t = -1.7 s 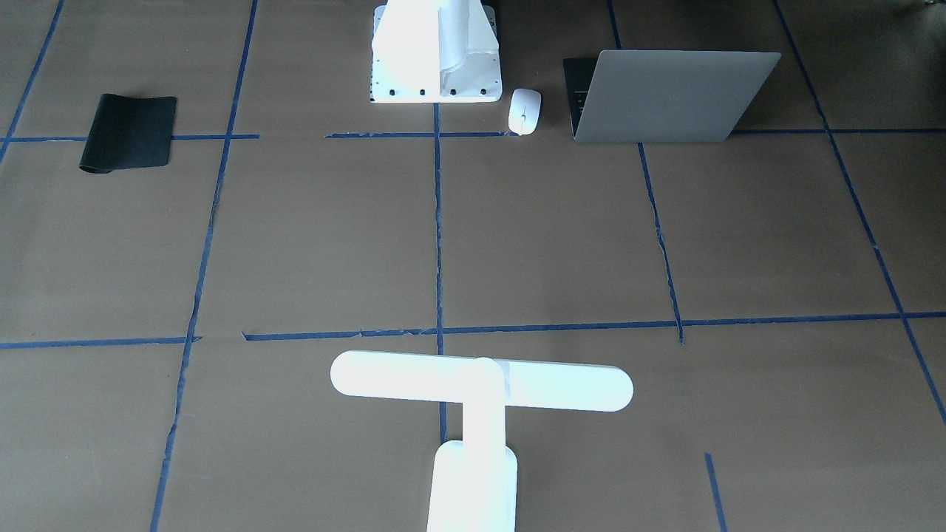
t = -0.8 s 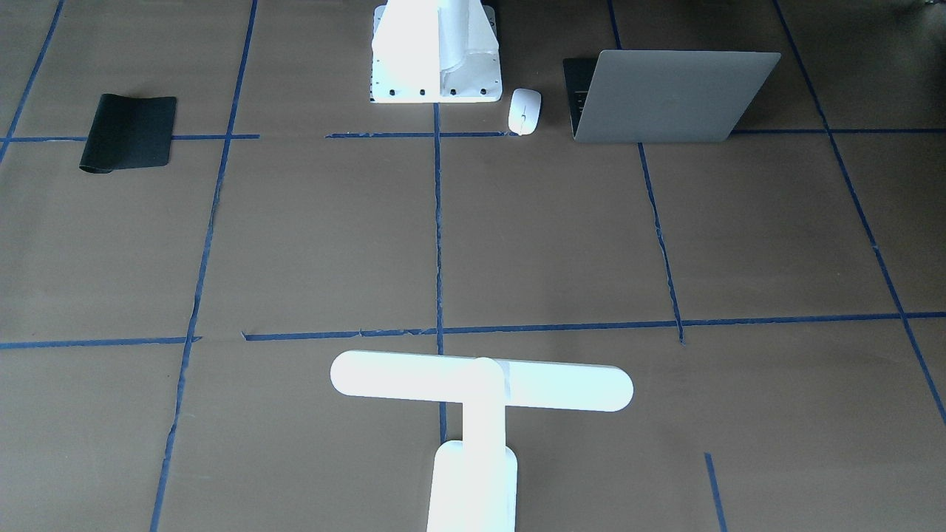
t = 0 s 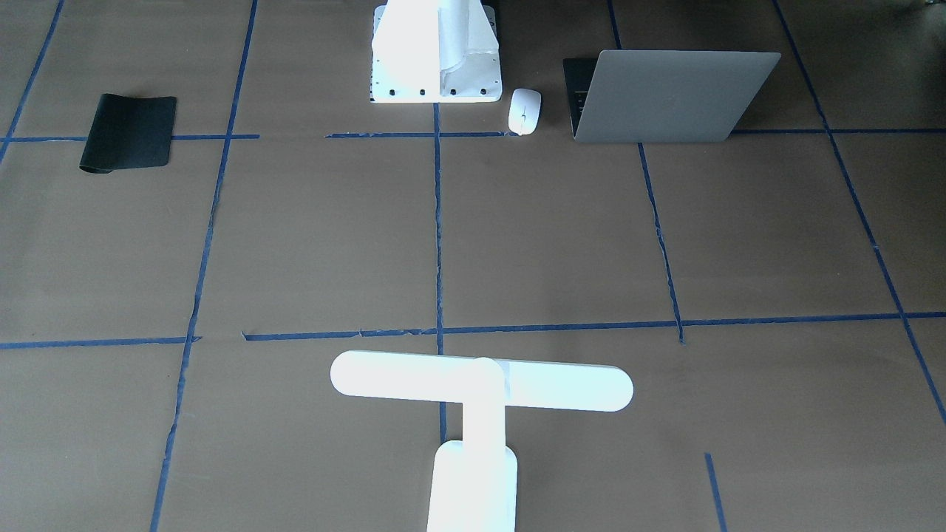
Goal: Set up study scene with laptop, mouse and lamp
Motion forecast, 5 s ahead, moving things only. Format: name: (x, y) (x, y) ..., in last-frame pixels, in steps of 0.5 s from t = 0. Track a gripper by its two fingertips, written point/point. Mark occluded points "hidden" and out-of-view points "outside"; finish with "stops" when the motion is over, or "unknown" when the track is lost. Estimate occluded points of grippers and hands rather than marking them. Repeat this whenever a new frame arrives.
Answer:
robot's left gripper: outside outside (926, 56)/(889, 81) (819, 24)/(800, 62) (744, 24)/(737, 67) (706, 19)/(702, 62) (685, 22)/(687, 64) (676, 25)/(679, 66) (669, 29)/(670, 70) (666, 35)/(666, 74) (672, 52)/(676, 75)

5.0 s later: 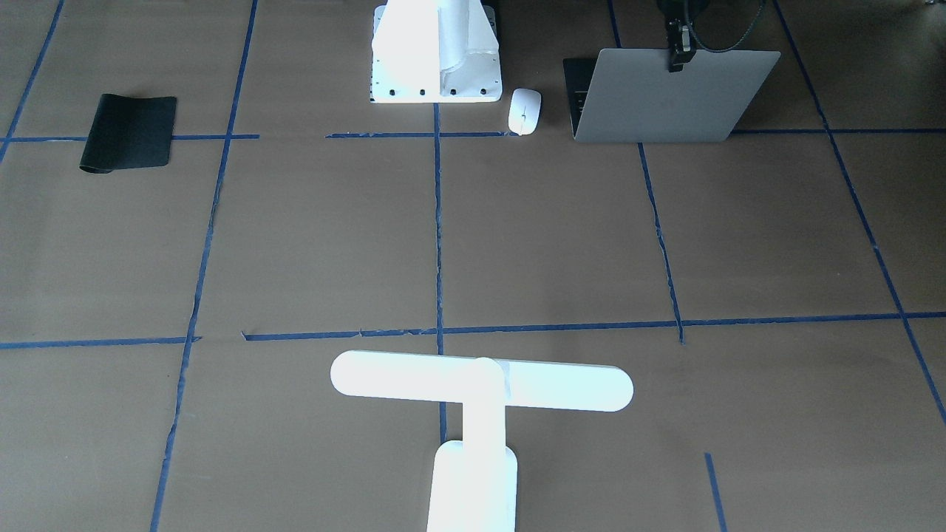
silver laptop: (665, 95) (676, 117) (686, 140) (676, 172) (619, 227) (563, 283) (499, 292) (469, 293) (459, 290) stops
robot's left gripper: (674, 55)/(677, 74) (695, 70)/(695, 72) (708, 85)/(709, 87) (712, 149)/(713, 151) (661, 218)/(662, 221) (576, 257)/(577, 260) (498, 275)/(498, 278) (461, 272)/(462, 275) (452, 275)/(453, 277) (446, 256)/(455, 292) (457, 234)/(466, 284)

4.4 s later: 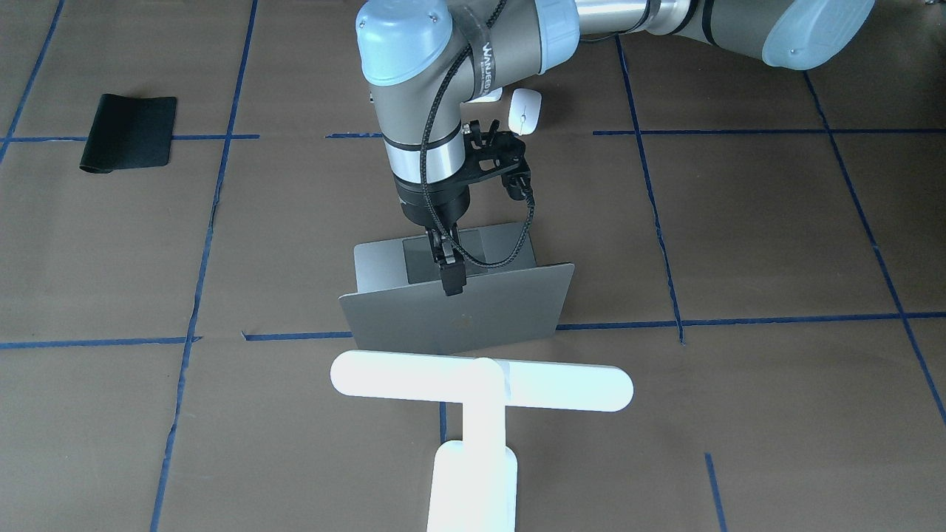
black mouse pad: (130, 133) (130, 133) (130, 133) (130, 133) (130, 133) (130, 133) (130, 133) (130, 133) (130, 133) (130, 133) (150, 146)
robot's left gripper: (447, 263)/(454, 289) (449, 240)/(460, 290) (513, 185)/(507, 231) (582, 125)/(554, 158) (596, 108)/(563, 138) (589, 104)/(555, 133) (582, 100)/(547, 128) stops
robot's right gripper: outside outside outside outside (50, 155)/outside (82, 124)/(33, 127) (108, 129)/(62, 131) (127, 134)/(83, 135) (120, 134)/(78, 134) (111, 135)/(81, 135) (96, 140)/(95, 140)

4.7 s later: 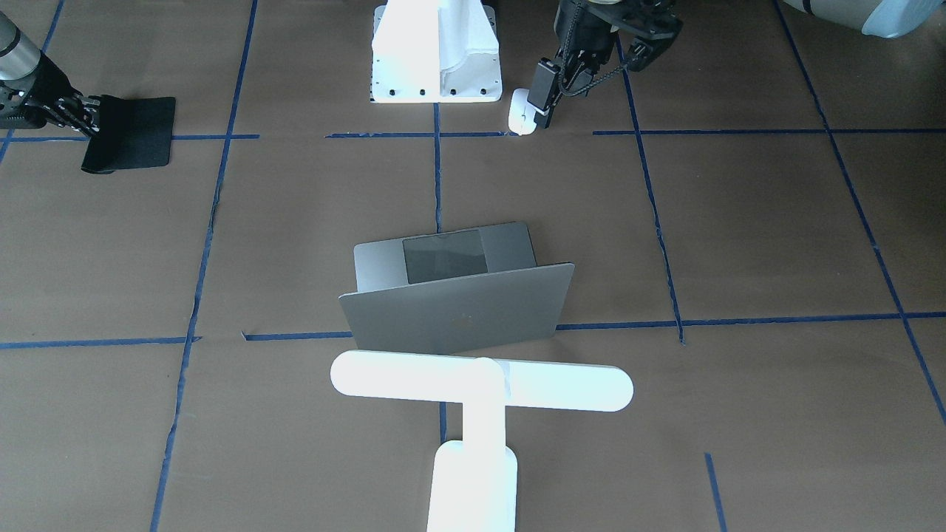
black mouse pad: (130, 133) (165, 155) (199, 177) (230, 206) (259, 240) (288, 273) (290, 286) (290, 294) stops
robot's left gripper: (578, 97)/(542, 125) (578, 98)/(542, 126) (579, 98)/(543, 127) (579, 100)/(544, 128) (579, 101)/(544, 129) (579, 101)/(543, 128) (579, 101)/(544, 128) (579, 100)/(543, 128) (564, 92)/(521, 113) (566, 92)/(517, 97) (563, 100)/(518, 100)
robot's right gripper: (99, 138)/(94, 138) (102, 147)/(101, 147) (159, 177)/(159, 177) (204, 200)/(203, 201) (243, 232)/(243, 232) (255, 272)/(254, 273) (257, 291)/(256, 291) (270, 295)/(242, 299) (256, 303)/(204, 306) (200, 303)/(141, 307) (143, 276)/(75, 281)

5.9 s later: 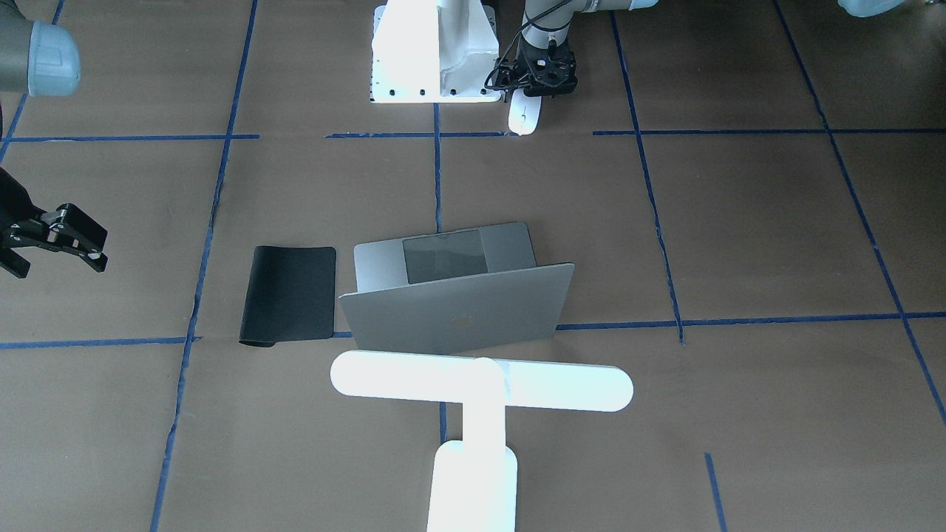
white computer mouse: (525, 111) (525, 111) (525, 112) (526, 114) (526, 113) (526, 112) (493, 135) (438, 169) (392, 200) (346, 230) (300, 260)
robot's left gripper: (549, 96)/(507, 100) (547, 101)/(505, 105) (542, 104)/(509, 108) (540, 107)/(511, 109) (540, 107)/(512, 110) (539, 105)/(510, 108) (509, 128)/(479, 130) (453, 164)/(420, 164) (375, 204)/(338, 204) (323, 241)/(285, 239) (318, 256)/(280, 254)

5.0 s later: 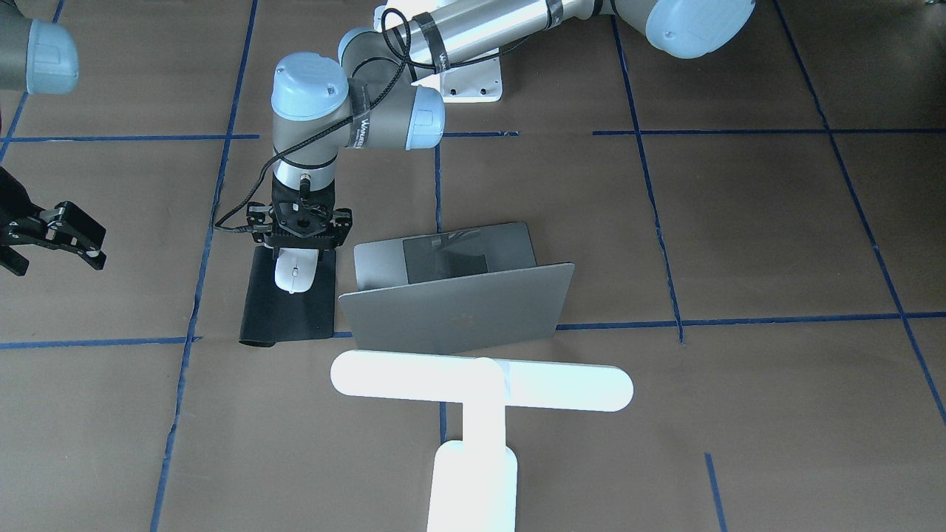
white computer mouse: (296, 263) (295, 277) (294, 291) stops
robot's left gripper: (318, 257)/(280, 255) (323, 270)/(286, 268) (301, 275)/(290, 275) (305, 274)/(275, 273) (319, 280)/(264, 277) (397, 300)/(340, 300) (531, 272)/(482, 273) (600, 231)/(556, 230) (670, 209)/(628, 206) (786, 217)/(741, 212) (936, 205)/(880, 202)
robot's right gripper: (101, 266)/(29, 271) (101, 265)/(29, 270) (101, 264)/(29, 269) (101, 264)/(29, 270) (100, 265)/(28, 270) (97, 264)/(25, 270) (92, 267)/(20, 274) (87, 268)/(14, 275) (49, 261)/outside outside outside

